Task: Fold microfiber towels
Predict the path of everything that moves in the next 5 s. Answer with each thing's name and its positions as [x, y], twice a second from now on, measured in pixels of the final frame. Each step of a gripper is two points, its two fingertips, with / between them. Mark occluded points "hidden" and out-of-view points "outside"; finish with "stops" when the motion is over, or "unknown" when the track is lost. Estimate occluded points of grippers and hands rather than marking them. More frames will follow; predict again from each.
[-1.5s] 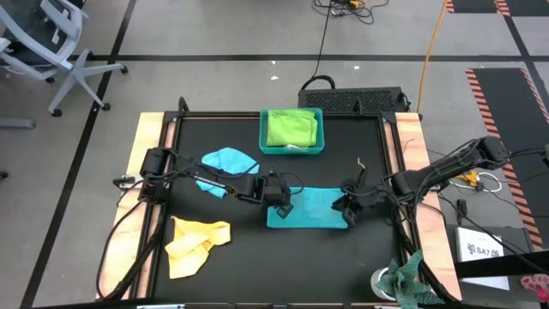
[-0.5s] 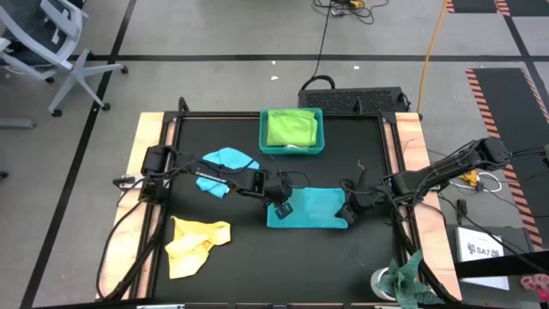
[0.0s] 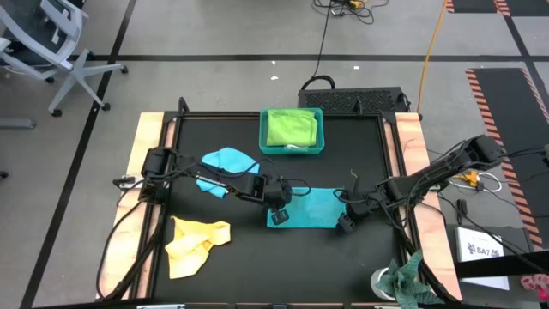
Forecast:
robot's left gripper: [281, 199]/[283, 203] [282, 199]/[284, 203] [282, 198]/[284, 202] [282, 197]/[284, 201] [282, 197]/[284, 201] [282, 198]/[284, 202] [277, 204]/[277, 204] [287, 196]/[287, 196] [291, 190]/[291, 191] [290, 194]/[290, 194] [268, 191]/[268, 192]
robot's right gripper: [336, 228]/[338, 226] [346, 234]/[349, 232] [345, 230]/[349, 229] [341, 224]/[345, 224] [341, 224]/[342, 224] [342, 223]/[342, 223] [343, 215]/[343, 215] [337, 210]/[337, 210] [351, 219]/[351, 219] [352, 218]/[352, 218] [327, 213]/[327, 213]

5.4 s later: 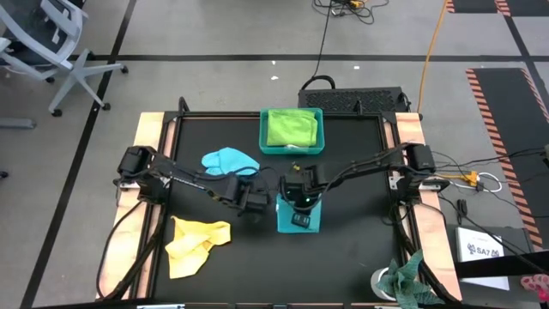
teal microfiber towel: [298, 212] [292, 215] [287, 218] stops
robot's left gripper: [248, 196]/[249, 196] [244, 200]/[244, 200] [245, 200]/[245, 200] [258, 203]/[258, 203] [278, 207]/[279, 207] [280, 204]/[280, 205] [281, 198]/[281, 198] stops
robot's right gripper: [298, 214]/[298, 214] [284, 221]/[284, 221] [276, 223]/[276, 219] [280, 206]/[281, 198] [312, 184]/[313, 184] [306, 202]/[306, 202] [302, 204]/[302, 204] [302, 205]/[302, 205] [302, 205]/[302, 205] [307, 214]/[307, 214] [306, 219]/[306, 219]

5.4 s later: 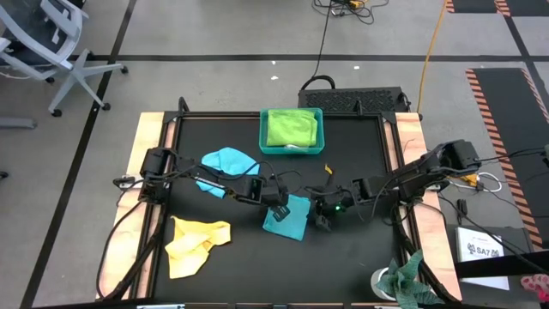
teal microfiber towel: [287, 217] [287, 217] [287, 216] [286, 215] [286, 214] [287, 215] [286, 215] [284, 217] [286, 217] [296, 209] [293, 191]
robot's left gripper: [278, 198]/[279, 199] [278, 197]/[279, 198] [278, 197]/[279, 198] [283, 202]/[284, 203] [283, 200]/[284, 201] [289, 203]/[290, 203] [288, 203]/[289, 203] [288, 203]/[289, 203] [285, 203]/[286, 204] [280, 203]/[280, 203] [258, 176]/[258, 176]
robot's right gripper: [307, 217]/[307, 217] [311, 220]/[311, 220] [309, 215]/[314, 213] [306, 212]/[310, 210] [309, 215]/[314, 213] [305, 213]/[310, 211] [302, 206]/[307, 204] [297, 207]/[301, 206] [305, 207]/[305, 207] [309, 196]/[309, 196] [301, 181]/[301, 181]

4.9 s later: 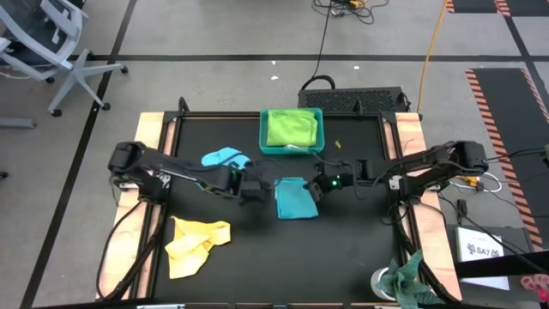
teal microfiber towel: [295, 198] [285, 162] [274, 132] [273, 124] [287, 132] [291, 130] stops
robot's left gripper: [260, 181]/[261, 181] [256, 172]/[256, 172] [250, 173]/[251, 174] [247, 178]/[248, 178] [248, 178]/[248, 178] [248, 176]/[249, 177] [252, 156]/[253, 157] [271, 137]/[271, 138] [283, 127]/[283, 127] [285, 114]/[286, 114] [284, 131]/[284, 131]
robot's right gripper: [304, 186]/[304, 186] [292, 149]/[292, 149] [277, 125]/[277, 125] [277, 108]/[277, 108] [307, 130]/[307, 130] [308, 127]/[311, 124] [316, 110]/[322, 104] [320, 134]/[325, 127] [329, 145]/[335, 139] [330, 145]/[336, 139] [320, 137]/[325, 131]

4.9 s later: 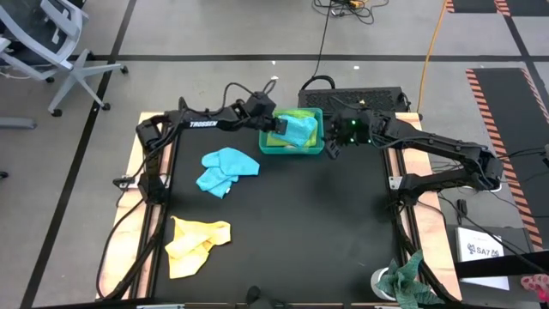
robot's left gripper: [285, 127]/[285, 127] [285, 142]/[286, 143] [278, 147]/[278, 148] [279, 138]/[278, 142] [276, 132]/[274, 140] [277, 136]/[275, 143] [279, 125]/[277, 132] [277, 132]/[275, 139] [278, 136]/[277, 140] [277, 142]/[277, 142] [280, 144]/[280, 144]

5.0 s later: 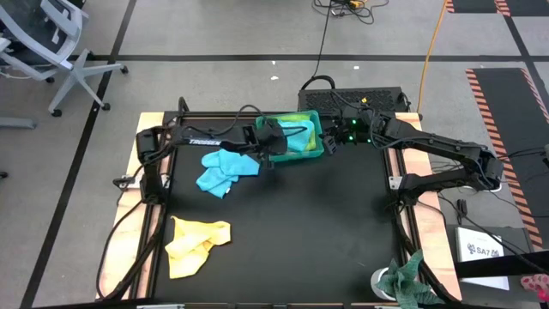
robot's left gripper: [280, 144]/[280, 144] [278, 146]/[278, 147] [272, 147]/[273, 156] [263, 125]/[271, 131] [265, 120]/[272, 126] stops
robot's right gripper: [319, 135]/[325, 130] [319, 135]/[325, 131] [318, 137]/[324, 132] [305, 137]/[310, 135] [308, 132]/[314, 130] [305, 133]/[310, 131] [302, 127]/[307, 125] [300, 127]/[303, 126] [291, 133]/[291, 133] [297, 118]/[297, 118] [300, 122]/[301, 120]

